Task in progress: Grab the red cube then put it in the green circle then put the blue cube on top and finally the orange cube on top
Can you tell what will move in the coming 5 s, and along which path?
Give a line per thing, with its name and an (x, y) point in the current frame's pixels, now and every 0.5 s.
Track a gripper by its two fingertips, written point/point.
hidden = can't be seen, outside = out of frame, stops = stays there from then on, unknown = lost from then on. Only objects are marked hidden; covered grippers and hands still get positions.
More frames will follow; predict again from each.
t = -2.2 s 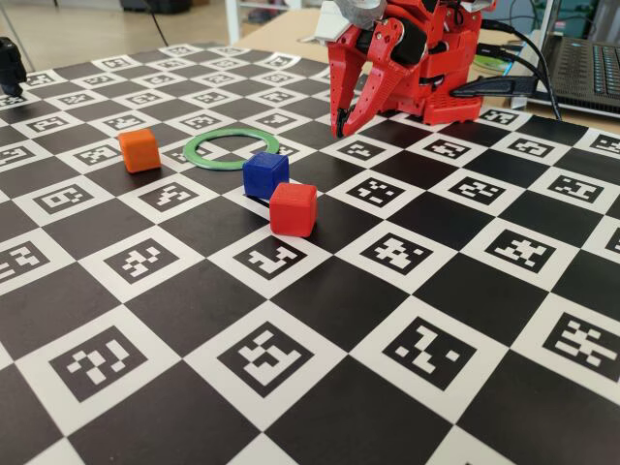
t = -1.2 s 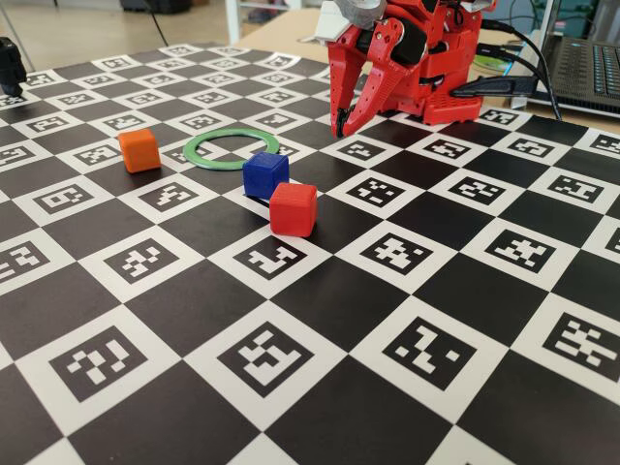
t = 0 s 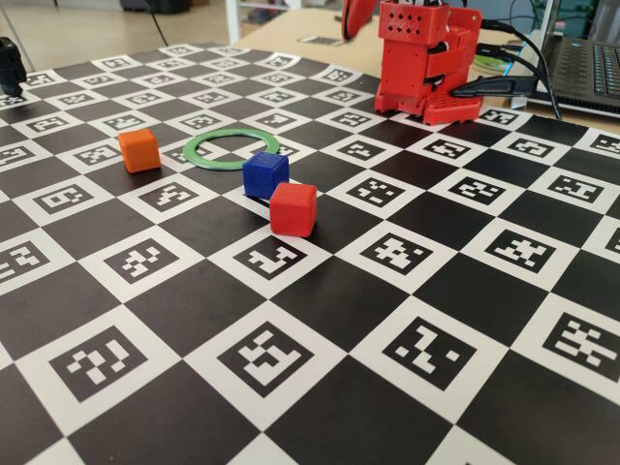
red cube: (294, 209) (294, 209) (294, 209) (294, 209) (294, 209) (294, 209) (294, 209) (300, 178) (262, 50) (244, 53) (234, 95)
red robot gripper: (345, 40)/(349, 39) outside (322, 87)/(238, 96) (315, 153)/(225, 180) (313, 197)/(240, 242) (307, 200)/(257, 250) (305, 201)/(277, 242) (311, 171)/(288, 205) (273, 47)/(246, 66) (257, 51)/(228, 66) (249, 92)/(219, 107)

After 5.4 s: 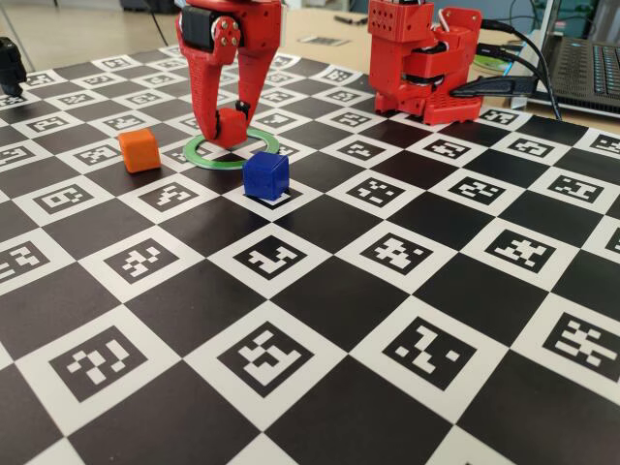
blue cube: (265, 175) (265, 175) (265, 175) (265, 175) (265, 175) (265, 175) (265, 175) (265, 176) (265, 177) (270, 131) (241, 43)
red robot gripper: (242, 125)/(211, 139) (245, 117)/(199, 131) (247, 109)/(186, 123) (259, 103)/(184, 115) (285, 99)/(199, 108) (294, 152)/(213, 173) (286, 175)/(213, 202) (280, 175)/(225, 202) (276, 175)/(247, 199) (281, 131)/(254, 154) (257, 42)/(218, 62)

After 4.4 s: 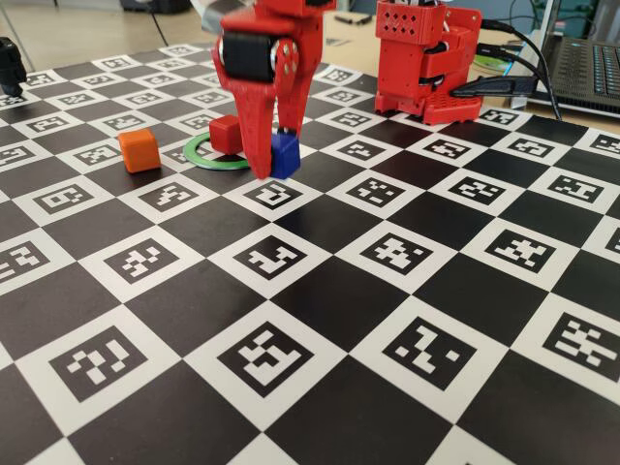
blue cube: (277, 155) (244, 37) (231, 70) (230, 96) (229, 102) stops
red robot gripper: (286, 155)/(263, 178) (260, 35)/(220, 56) (246, 71)/(208, 86) (244, 97)/(208, 111) (228, 88)/(179, 98) (208, 71)/(142, 75) (188, 54)/(105, 52) (174, 114)/(91, 124) (166, 150)/(85, 166) (162, 154)/(77, 167) (161, 156)/(85, 166)

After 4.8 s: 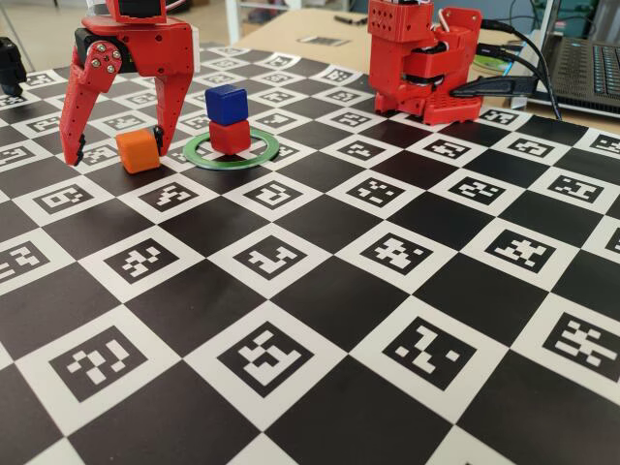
orange cube: (138, 151) (138, 151) hidden hidden hidden (221, 41) (226, 59) (224, 65) (223, 70) stops
red robot gripper: (160, 155)/(73, 165) (163, 157)/(103, 167) outside outside outside (238, 46)/(196, 58) (242, 67)/(200, 77) (241, 76)/(195, 85) (240, 85)/(191, 92) outside outside

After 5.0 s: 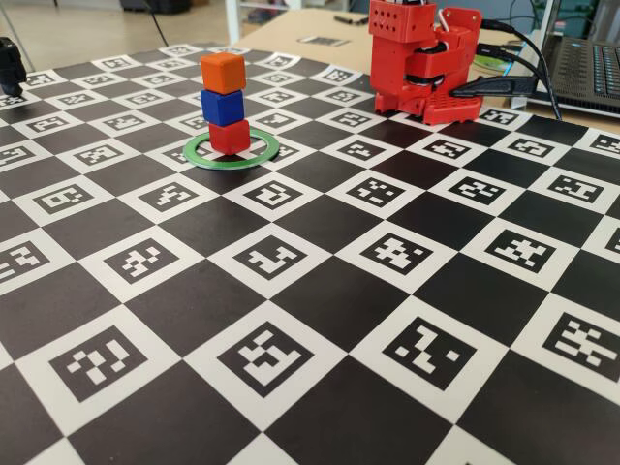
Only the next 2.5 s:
red robot gripper: outside (307, 75)/(311, 70) (326, 123)/(332, 121) (342, 139)/(352, 137) stops

